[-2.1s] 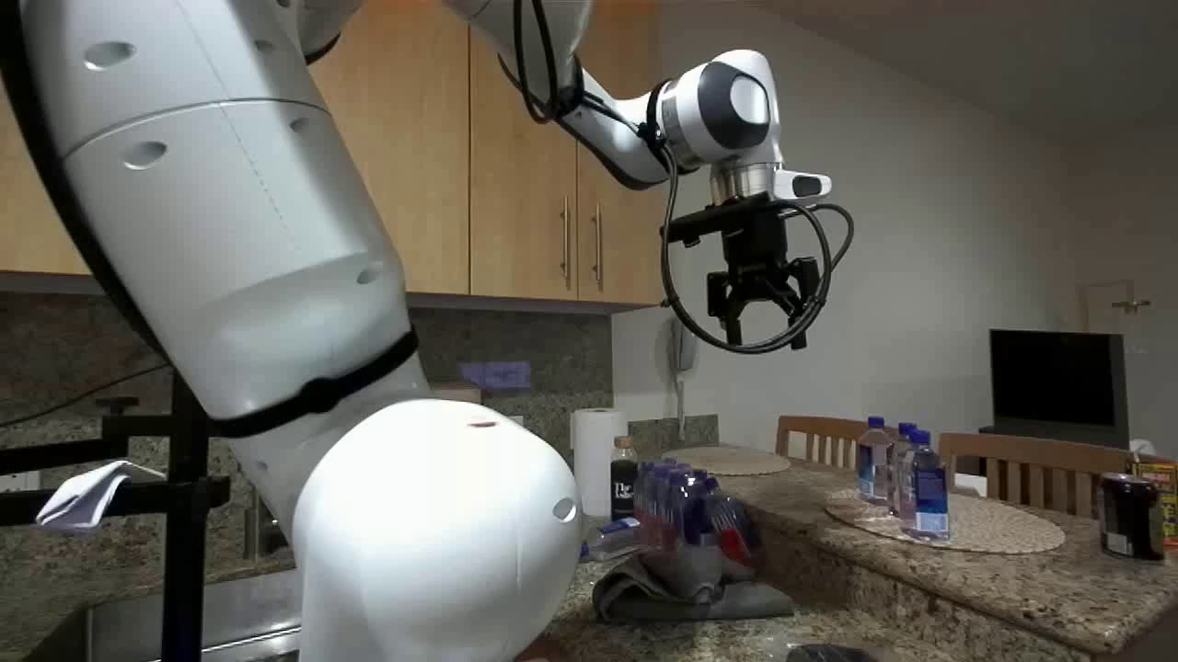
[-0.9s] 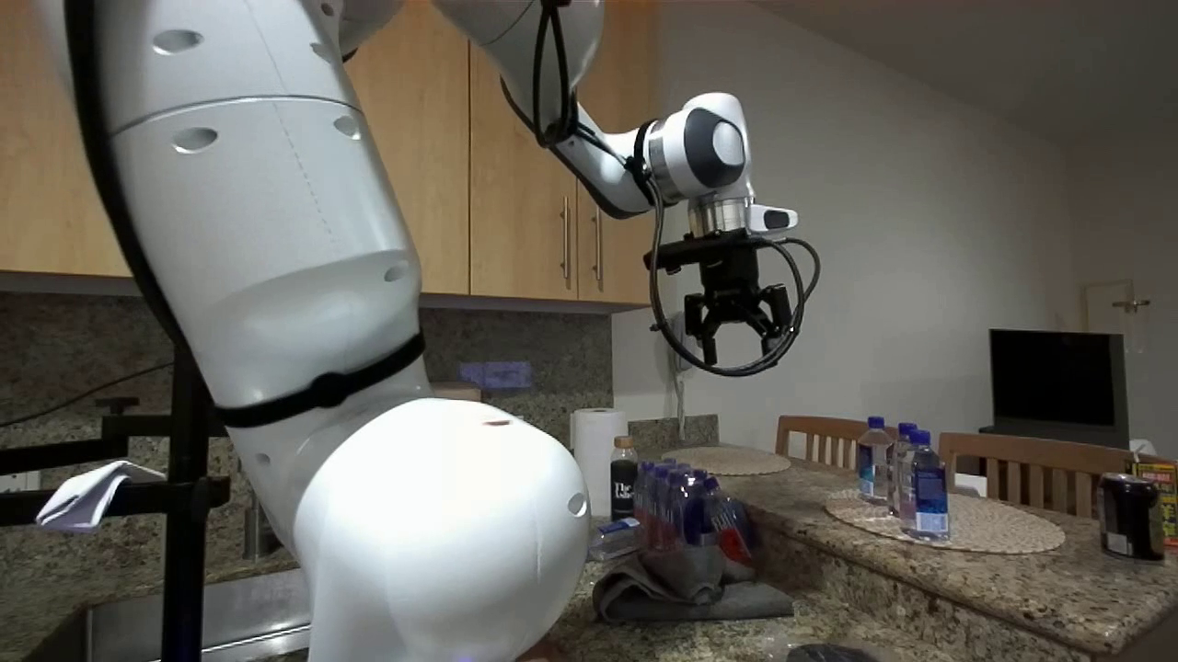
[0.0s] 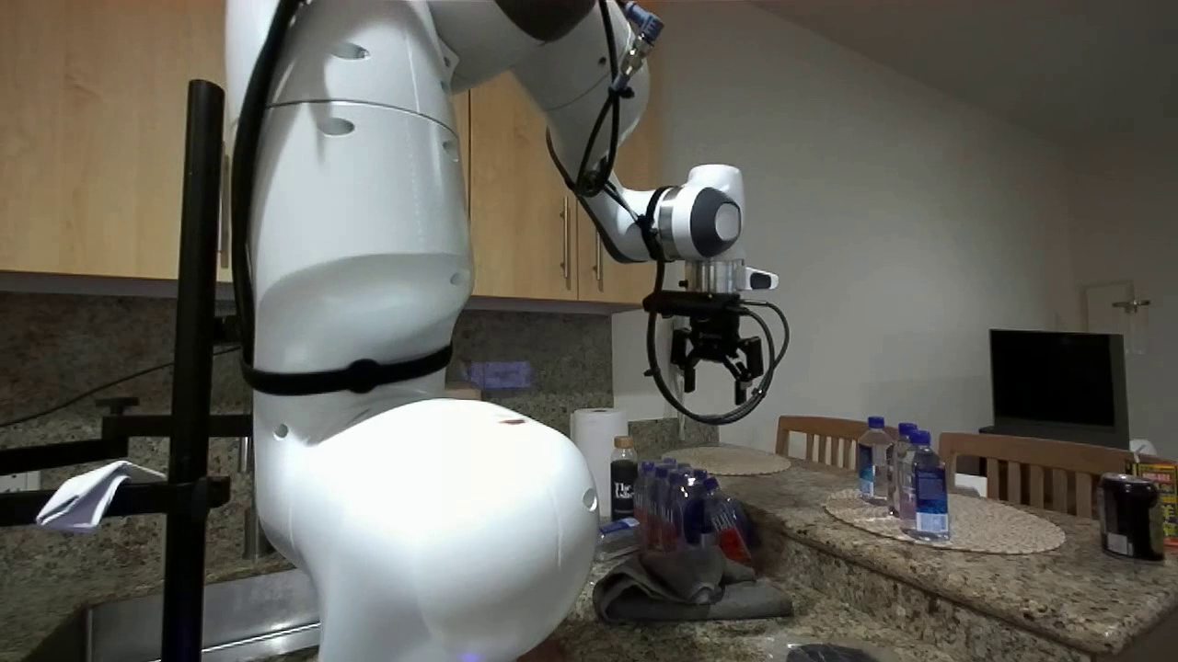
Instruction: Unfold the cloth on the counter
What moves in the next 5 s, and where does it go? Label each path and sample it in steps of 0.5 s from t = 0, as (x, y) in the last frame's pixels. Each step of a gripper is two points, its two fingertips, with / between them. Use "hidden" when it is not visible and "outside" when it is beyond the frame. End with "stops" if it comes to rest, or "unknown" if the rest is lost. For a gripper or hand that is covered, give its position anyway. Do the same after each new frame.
gripper: (739, 403)/(692, 392) (727, 424)/(682, 413) (718, 442)/(674, 430) (715, 472)/(670, 460) (717, 494)/(671, 483) (717, 511)/(672, 499) (726, 522)/(682, 510) (731, 538)/(689, 525) (726, 552)/(686, 537) (721, 566)/(682, 551) (721, 577)/(682, 562)

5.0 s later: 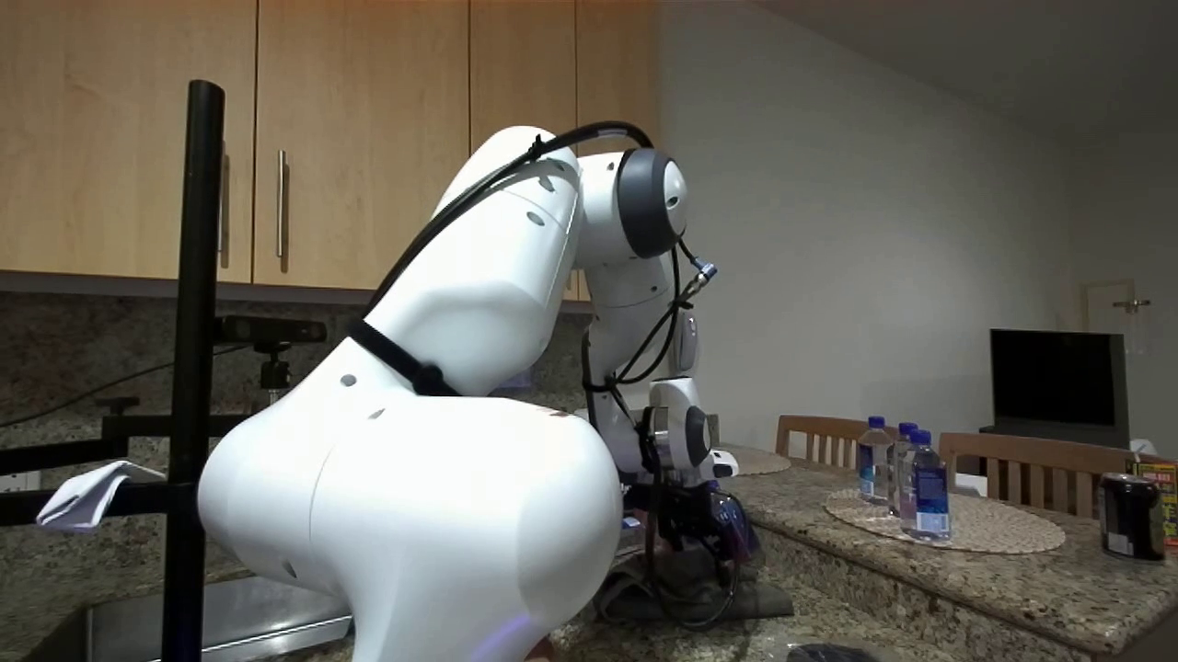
grey cloth: (687, 588) (689, 590) (692, 592) (694, 592) (696, 592) (697, 590) (704, 585) (720, 578) (751, 569) (763, 572) (773, 575)
gripper: (721, 577)/(682, 562) (717, 583)/(686, 571) (710, 583)/(698, 578) (710, 582)/(701, 579) (709, 582)/(701, 579) (706, 574)/(699, 571) (712, 555)/(704, 553) (730, 542)/(722, 540) (761, 528)/(753, 526) (794, 516)/(786, 514) (812, 520)/(802, 519)

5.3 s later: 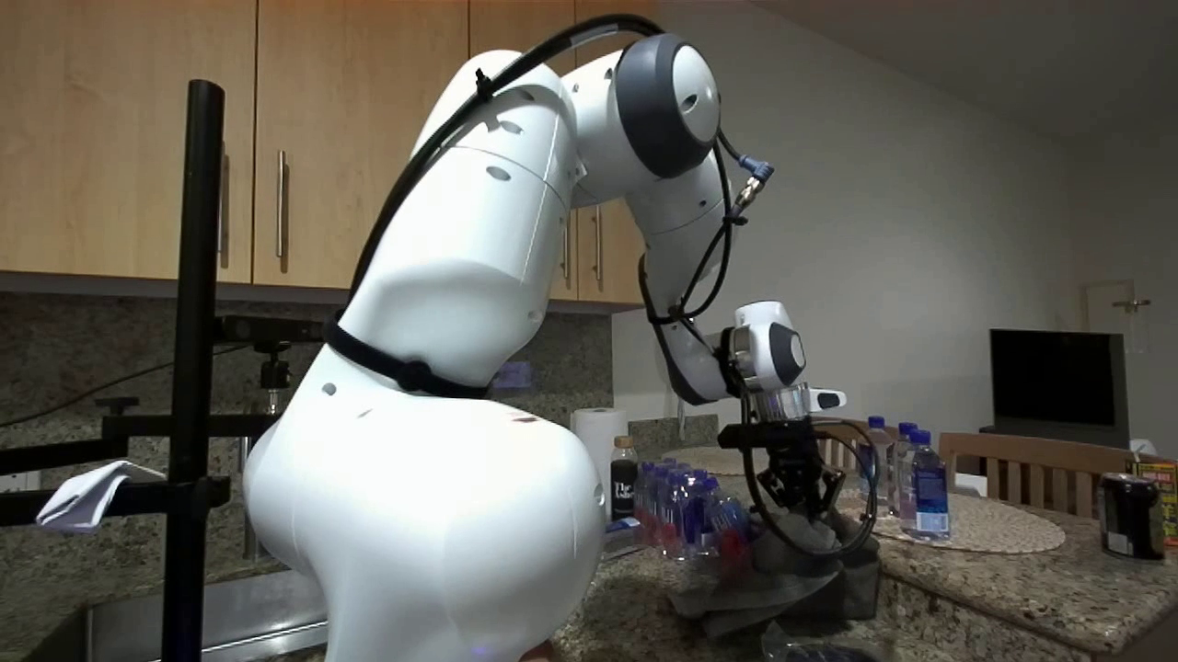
grey cloth: (779, 577) (787, 587) (796, 596) (800, 596) (819, 603) (839, 609) (865, 616) (875, 637) (886, 651) hidden hidden
gripper: (819, 535)/(808, 534) (832, 545)/(821, 544) (849, 545)/(837, 544) (852, 541)/(840, 540) (871, 551)/(859, 550) (892, 567)/(880, 565) (916, 585)/(903, 583) (923, 620)/(909, 617) (956, 631)/(939, 627) outside/(952, 660) outside

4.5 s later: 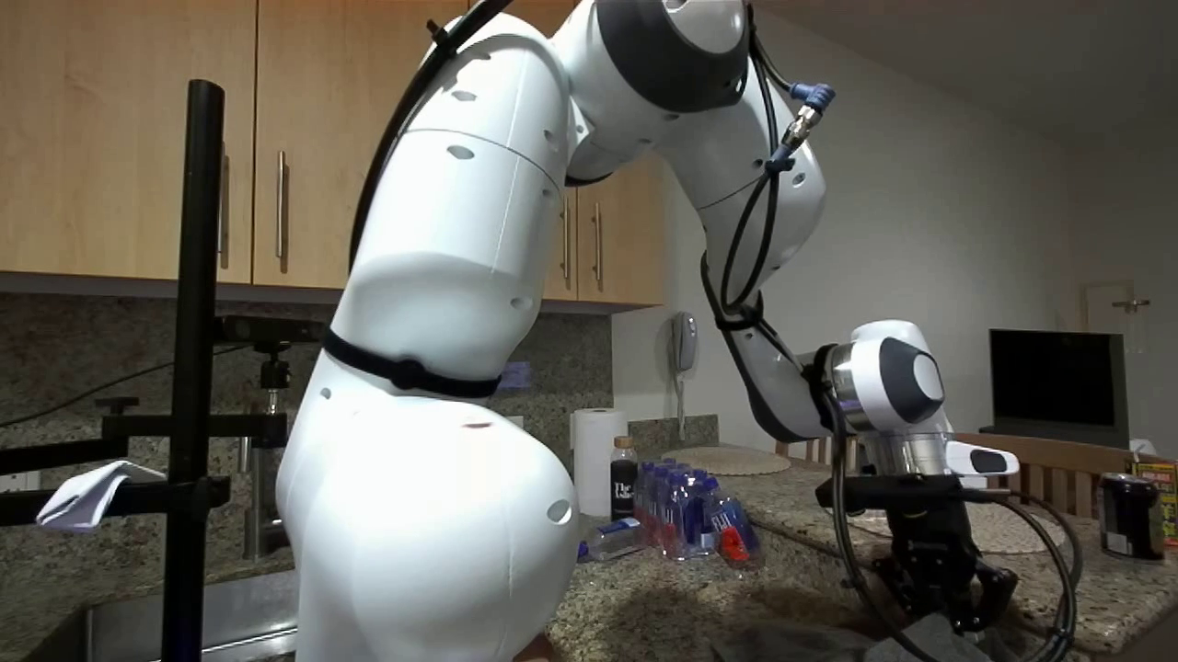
gripper: outside outside outside outside outside outside outside outside/(901, 643) (952, 608)/(879, 593) (944, 558)/(872, 554) (958, 533)/(876, 536)

